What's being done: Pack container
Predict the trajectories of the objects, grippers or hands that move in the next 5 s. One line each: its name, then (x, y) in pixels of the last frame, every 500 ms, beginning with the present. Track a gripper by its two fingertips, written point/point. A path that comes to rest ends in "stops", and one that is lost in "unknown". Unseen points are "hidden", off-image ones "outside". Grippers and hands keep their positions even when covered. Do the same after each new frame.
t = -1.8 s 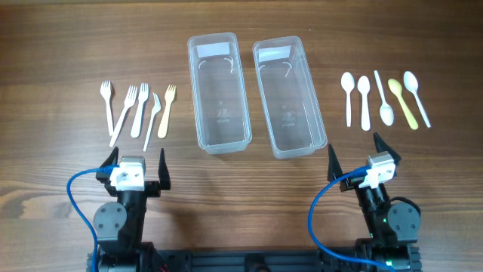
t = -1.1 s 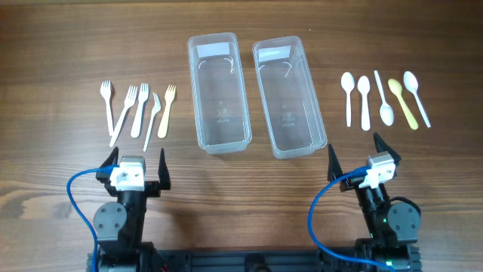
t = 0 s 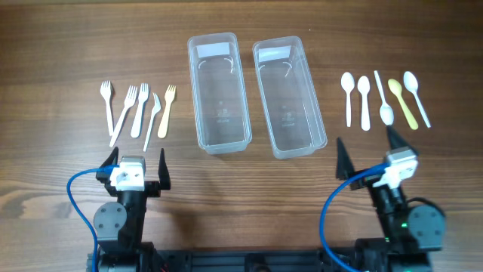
robot's right gripper: (342, 135)/(389, 123) (347, 73)/(391, 63) (337, 78)/(375, 71) (341, 79)/(371, 75) (337, 83)/(374, 80) (348, 72)/(382, 73) (338, 92)/(364, 93) (338, 93)/(362, 92) (337, 100)/(359, 99) (338, 104)/(355, 103) (346, 102)/(347, 102)

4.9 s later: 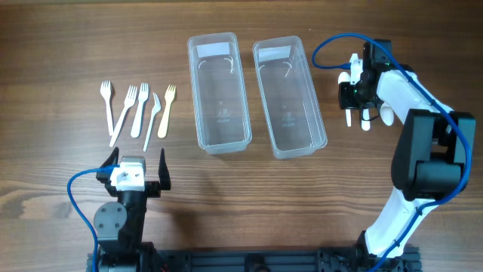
white plastic spoon with thin handle: (346, 97) (353, 80) (340, 75) (297, 88) (280, 104) (278, 107) stops
robot's right gripper: (346, 102)/(347, 102) (348, 101)/(349, 101) (337, 73)/(338, 73) (289, 94)/(290, 94) (279, 100)/(299, 94) (345, 82)/(370, 81) (369, 78)/(389, 77) (352, 104)/(370, 103) (352, 99)/(370, 99) (361, 100)/(378, 101) (358, 104)/(374, 105)

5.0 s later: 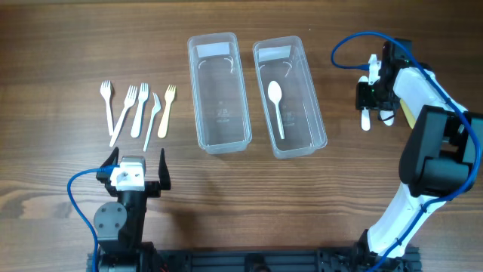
white plastic spoon with wide handle: (365, 102) (356, 86) (348, 71) (315, 74) (294, 97) (296, 101) (301, 101) stops
robot's right gripper: (358, 104)/(373, 104) (363, 104)/(365, 104) (344, 73)/(347, 73) (308, 74)/(310, 74) (287, 97)/(299, 92) (298, 90)/(324, 82) (368, 71)/(402, 69) (372, 96)/(400, 96) (368, 104)/(391, 105) (373, 103)/(381, 103) (374, 104)/(374, 104)

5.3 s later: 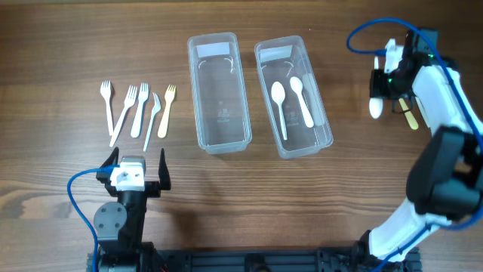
white plastic spoon with thin handle: (376, 90) (323, 73) (294, 88) (293, 98) stops
yellow plastic spoon: (402, 103) hidden (402, 103) (402, 103) (402, 103) (402, 103) (402, 103) (402, 103) (399, 104) (395, 105) (381, 98)
robot's right gripper: (376, 88)/(376, 88) (328, 71)/(329, 71) (291, 87)/(293, 86) (297, 87)/(323, 77) (373, 75)/(407, 72) (393, 84)/(423, 82) (377, 104)/(401, 101) (379, 102)/(403, 100) (388, 101)/(406, 100) (391, 101)/(394, 101) (378, 96)/(379, 96)

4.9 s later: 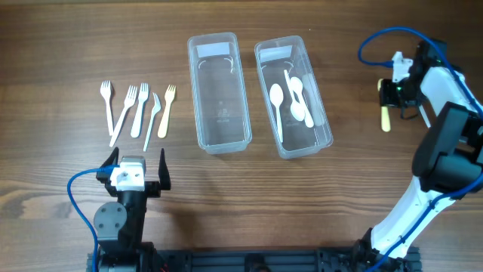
white plastic spoon with thin handle: (278, 110) (278, 110) (278, 110) (278, 110) (279, 122) stops
yellow plastic spoon: (384, 104) (358, 63) (315, 72) (285, 104) stops
white plastic spoon with thin handle: (416, 97) hidden (416, 97) (416, 97) (416, 97) (416, 97) (414, 97) (412, 97) (408, 96) (400, 93) (368, 74)
robot's right gripper: (382, 100)/(383, 100) (353, 58)/(355, 58) (301, 68)/(302, 67) (287, 77)/(299, 72) (306, 65)/(333, 56) (394, 74)/(431, 71) (411, 86)/(439, 87) (398, 100)/(425, 99) (407, 98)/(411, 98) (397, 97)/(397, 97) (401, 54)/(401, 54)

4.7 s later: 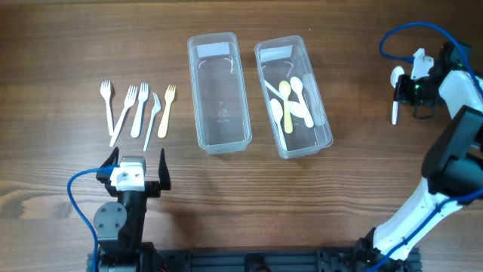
white plastic spoon with thin handle: (396, 92) (350, 62) (300, 69) (277, 86) stops
robot's left gripper: (118, 149)/(161, 150) (118, 149)/(161, 150) (118, 149)/(161, 150) (118, 149)/(161, 150) (118, 149)/(161, 150) (118, 149)/(161, 150) (120, 147)/(163, 150) (126, 140)/(168, 145) (129, 87)/(169, 91) (139, 95)/(167, 98) (144, 120)/(168, 122)
robot's right gripper: (397, 92)/(397, 92) (370, 47)/(371, 47) (291, 70)/(291, 70) (277, 87)/(296, 80) (321, 54)/(357, 49) (374, 50)/(417, 54) stops

